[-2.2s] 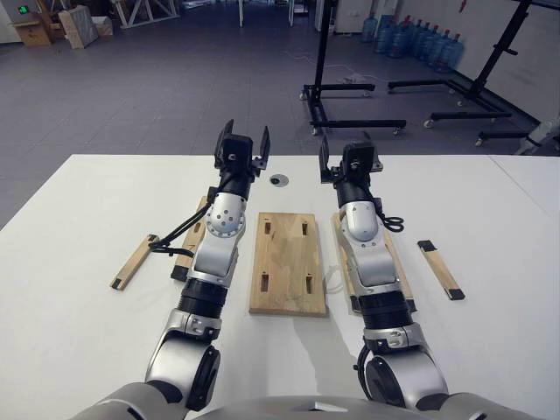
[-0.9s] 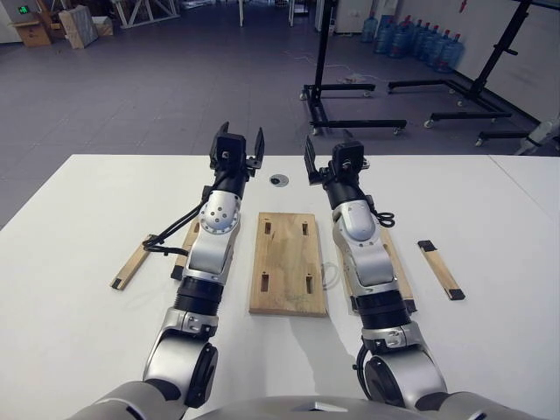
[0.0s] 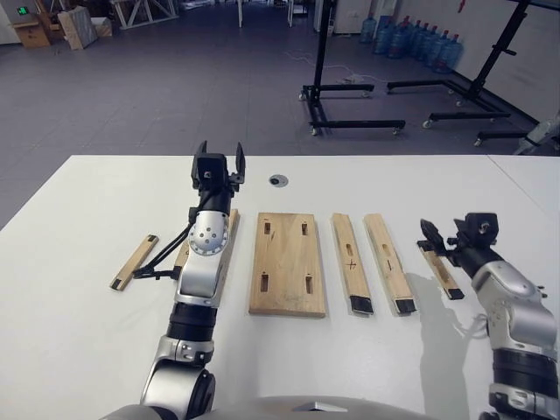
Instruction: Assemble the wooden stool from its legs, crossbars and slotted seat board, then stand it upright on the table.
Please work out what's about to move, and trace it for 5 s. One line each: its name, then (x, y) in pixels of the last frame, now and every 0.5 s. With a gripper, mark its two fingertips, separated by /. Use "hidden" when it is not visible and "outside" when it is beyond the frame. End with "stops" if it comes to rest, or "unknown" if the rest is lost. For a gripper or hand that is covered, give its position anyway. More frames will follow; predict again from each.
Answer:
short wooden crossbar with black ends: (441, 270) (424, 235) (406, 200) (352, 182) (267, 189) (270, 193) (256, 192) (221, 199) (186, 207) stops
left gripper: (206, 140)/(239, 142) (211, 145)/(242, 144) (216, 151)/(245, 147) (232, 159)/(255, 154) (259, 170)/(271, 165) (260, 171)/(268, 167) (244, 168)/(253, 165) (210, 173)/(220, 173) (175, 178)/(187, 180) (177, 181)/(190, 185) (180, 184)/(193, 187)
right gripper: (422, 220)/(456, 220) (410, 206)/(437, 204) (398, 192)/(418, 189) (350, 189)/(364, 182) (269, 202)/(279, 188) (271, 208)/(282, 196) (284, 200)/(297, 186) (317, 185)/(337, 176) (350, 170)/(377, 166) (347, 172)/(374, 168) (347, 173)/(373, 170)

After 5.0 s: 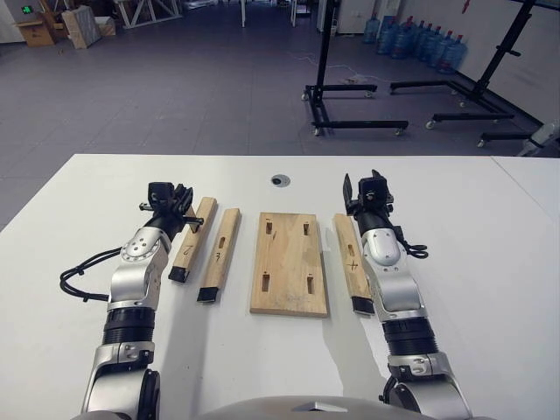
short wooden crossbar with black ends: (187, 209) (190, 214) (191, 216) (192, 216) (192, 217) (193, 216) (193, 216) (193, 216) (194, 215) (193, 212) (191, 192)
wooden stool leg marked 2: (193, 240) (193, 243) (193, 245) (193, 245) (193, 245) (193, 245) (193, 245) (193, 245) (194, 245) (195, 243) (204, 222)
left gripper: (180, 184)/(193, 187) (186, 189)/(198, 192) (187, 191)/(199, 195) (185, 179)/(200, 183) (182, 160)/(201, 163) (182, 153)/(201, 155) (183, 196)/(204, 200) (181, 243)/(205, 248) (173, 254)/(198, 258) (179, 253)/(200, 256) (190, 235)/(209, 236)
right gripper: (347, 173)/(373, 170) (348, 173)/(374, 170) (348, 172)/(374, 168) (344, 170)/(370, 165) (338, 167)/(364, 162) (337, 166)/(363, 160) (340, 176)/(366, 170) (343, 185)/(369, 179) (341, 183)/(366, 176) (337, 177)/(363, 170) (336, 169)/(359, 165)

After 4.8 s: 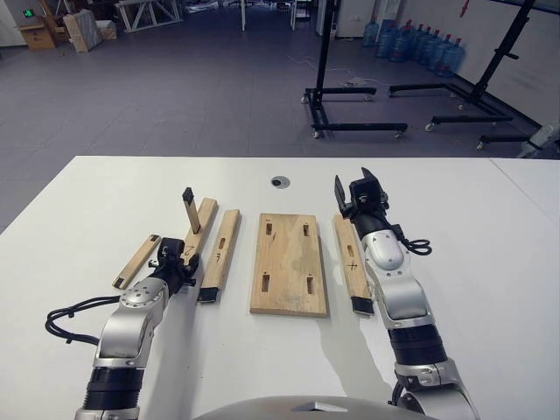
short wooden crossbar with black ends: (191, 211) (193, 163) (230, 155) (242, 158) (249, 164) (267, 175) (281, 187) (277, 196) (278, 204) (279, 209) (284, 210)
wooden stool leg marked 2: (193, 241) (220, 193) (279, 181) (293, 183) (299, 194) (310, 193) (316, 189) (314, 196) (317, 202) (320, 207) (325, 212)
slotted wooden seat board: (288, 263) (288, 263) (288, 263) (288, 263) (288, 263) (288, 263) (289, 262) (290, 265) (286, 277) (283, 287) (277, 294)
left gripper: (179, 251)/(199, 254) (206, 212)/(226, 210) (245, 218)/(261, 225) (255, 222)/(270, 232) (260, 227)/(276, 239) (258, 235)/(270, 247) (246, 244)/(260, 253) (248, 246)/(262, 257) (249, 247)/(263, 257) (249, 249)/(264, 258) (251, 250)/(267, 261)
right gripper: (336, 174)/(362, 167) (336, 161)/(353, 162) (303, 158)/(312, 157) (300, 163)/(306, 164) (315, 153)/(309, 153) (312, 162)/(311, 152) (300, 184)/(306, 164) (299, 192)/(302, 172) (304, 195)/(305, 176) (307, 196)/(308, 179) (318, 200)/(317, 186)

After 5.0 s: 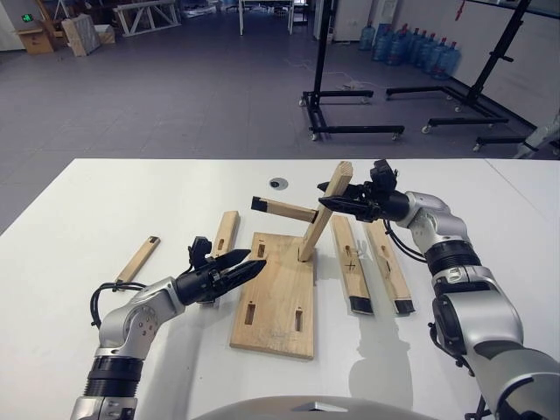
wooden stool leg marked 1: (389, 263) (389, 263) (389, 263) (389, 263) (392, 258) (377, 247) (329, 248) (280, 248) (263, 243) (255, 236) (246, 225)
left gripper: (251, 250)/(267, 261) (252, 249)/(268, 258) (225, 231)/(255, 238) (220, 222)/(255, 228) (208, 212)/(244, 213) (208, 205)/(238, 207) (232, 209)/(248, 217) (255, 213)/(259, 226) (253, 208)/(255, 220) (245, 202)/(248, 210) (242, 194)/(245, 202)
right gripper: (318, 200)/(317, 186) (318, 227)/(321, 201) (353, 243)/(381, 237) (373, 270)/(404, 269) (381, 268)/(407, 266) (373, 260)/(394, 254) (336, 270)/(351, 256) (300, 281)/(308, 258) (293, 285)/(298, 258) (293, 287)/(297, 258) (304, 275)/(307, 247)

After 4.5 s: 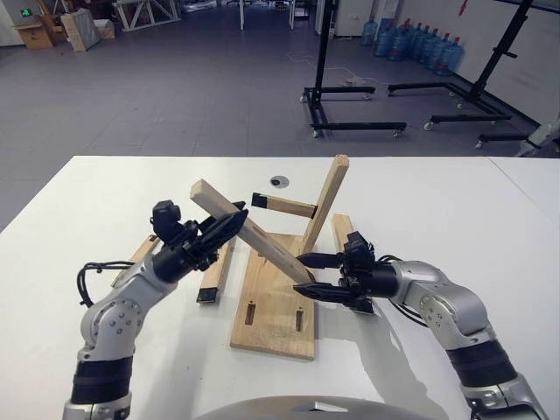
short wooden crossbar with black ends: (284, 206) (284, 206) (284, 206) (286, 206) (288, 207) (290, 208) (294, 208) (299, 208) (300, 207) (293, 206) (276, 209)
wooden stool leg marked 2: (325, 207) (325, 207) (325, 207) (326, 208) (328, 208) (330, 208) (334, 207) (337, 207) (338, 207) (331, 207) (314, 209)
slotted wooden seat board: (277, 294) (277, 294) (277, 294) (280, 295) (285, 296) (291, 297) (297, 297) (303, 296) (302, 296) (296, 296) (276, 297)
wooden stool leg marked 1: (255, 236) (246, 225) (238, 213) (235, 210) (236, 212) (237, 214) (245, 214) (253, 213) (261, 211) (255, 209) (240, 210)
left gripper: (245, 202)/(248, 210) (242, 194)/(245, 202) (240, 185)/(241, 195) (240, 185)/(240, 196) (242, 191)/(241, 205) (243, 196)/(242, 213) (251, 196)/(250, 211) (259, 195)/(260, 209) (270, 192)/(272, 207) (263, 188)/(264, 203) (251, 190)/(252, 205)
right gripper: (293, 287)/(297, 258) (304, 275)/(307, 247) (316, 264)/(318, 236) (317, 274)/(314, 244) (311, 298)/(300, 265) (304, 323)/(287, 286) (312, 321)/(293, 286) (318, 320)/(298, 286) (318, 320)/(298, 286) (310, 323)/(291, 288) (287, 326)/(272, 289)

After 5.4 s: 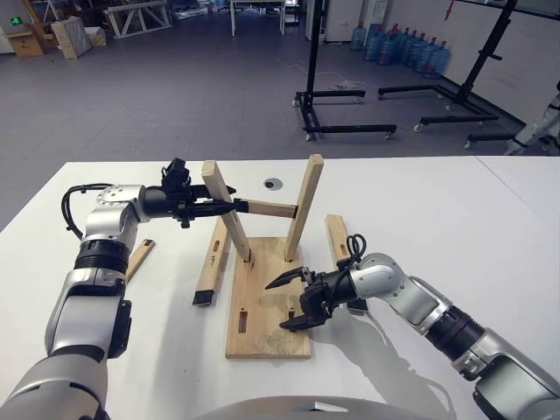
short wooden crossbar with black ends: (265, 208) (260, 207) (258, 206) (261, 199) (264, 191) (266, 187) (265, 186) (265, 186) (265, 188) stops
wooden stool leg marked 2: (304, 208) (298, 206) (297, 203) (298, 195) (300, 187) (300, 181) stops
slotted wooden seat board: (268, 297) (269, 296) (269, 293) (272, 283) (276, 272) (278, 265) stops
wooden stool leg marked 1: (227, 212) (220, 213) (219, 208) (223, 202) (228, 195) (231, 191) (230, 190) (230, 191) (231, 192) (229, 193) (226, 194)
left gripper: (236, 191)/(239, 206) (227, 191)/(229, 206) (225, 186)/(227, 198) (229, 180)/(234, 192) (233, 175)/(240, 187) (235, 173)/(243, 184) (234, 173)/(242, 184) (234, 174)/(242, 185) (235, 176)/(242, 187) (233, 178)/(239, 190) (230, 179)/(236, 193)
right gripper: (279, 325)/(265, 288) (281, 322)/(266, 285) (282, 318)/(266, 283) (280, 313)/(266, 277) (279, 308)/(266, 271) (269, 271)/(262, 235) (245, 188)/(252, 152) (235, 166)/(242, 135) (235, 185)/(232, 162) (262, 161)/(273, 141) (289, 137)/(313, 121)

